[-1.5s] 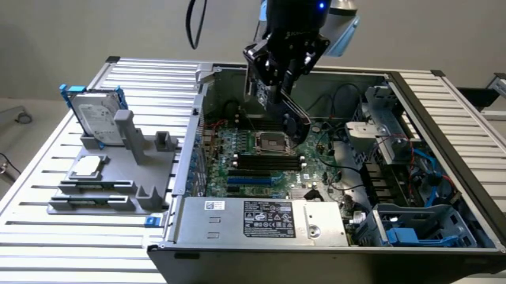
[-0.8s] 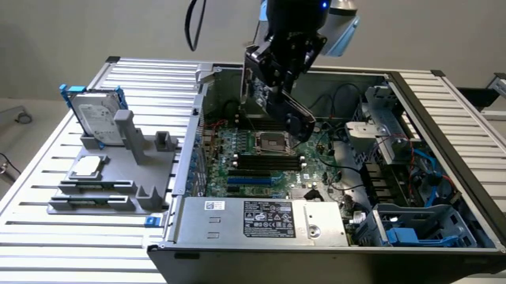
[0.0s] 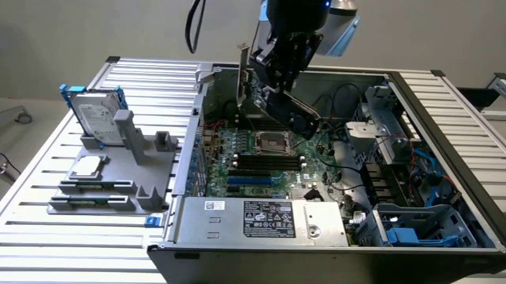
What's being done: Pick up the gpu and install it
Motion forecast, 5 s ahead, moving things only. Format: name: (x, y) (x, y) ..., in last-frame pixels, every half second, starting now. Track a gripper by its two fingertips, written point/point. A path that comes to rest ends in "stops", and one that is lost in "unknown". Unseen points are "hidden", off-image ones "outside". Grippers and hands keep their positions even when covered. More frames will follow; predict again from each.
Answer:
black graphics card: (279, 103) (279, 103) (279, 103) (279, 104) (279, 105) (278, 108) (278, 111) (277, 115) (276, 120) (276, 124) (275, 131)
gripper: (281, 96)/(275, 100) (281, 96)/(276, 101) (282, 96)/(277, 101) (282, 96)/(278, 102) (281, 98)/(278, 104) (280, 101)/(278, 107) (278, 105)/(277, 111) (277, 108)/(277, 115) (276, 113)/(276, 119) (276, 118)/(276, 125) (275, 125)/(275, 132)

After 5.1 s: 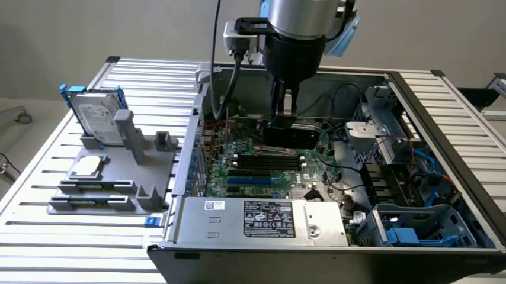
black graphics card: (274, 132) (272, 137) (268, 143) (264, 149) (259, 153) (255, 155) (254, 156) (253, 158) (252, 160) stops
gripper: (275, 126)/(275, 133) (273, 131)/(273, 138) (269, 136)/(269, 143) (264, 141)/(264, 148) (259, 146)/(260, 153) (257, 148)/(257, 155) (256, 149)/(256, 156) (255, 151)/(255, 159) (253, 154)/(253, 161) (253, 157)/(253, 164) (252, 158)/(252, 165)

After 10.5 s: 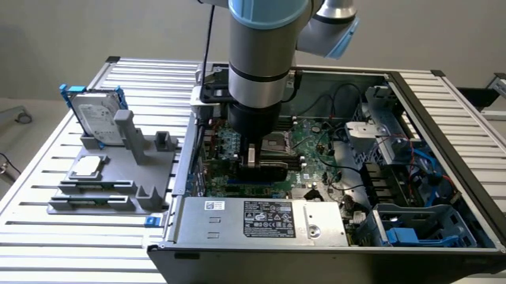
gripper: (247, 164)/(247, 171) (247, 163)/(247, 171) (247, 163)/(247, 170) (247, 163)/(247, 170) (247, 163)/(247, 170) (246, 163)/(247, 171) (246, 163)/(246, 171) (246, 158)/(246, 173) (245, 156)/(246, 172) (244, 152)/(245, 169) (244, 148)/(244, 165)

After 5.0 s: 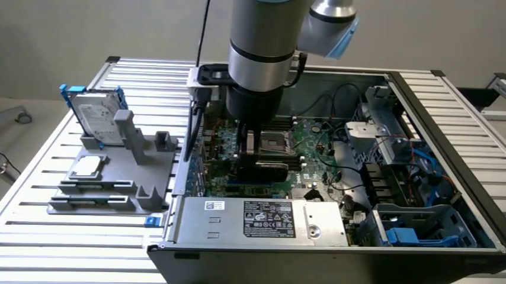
gripper: (244, 148)/(244, 165) (243, 147)/(244, 161) (244, 153)/(244, 156) (244, 154)/(244, 154) (244, 156)/(244, 156) stops

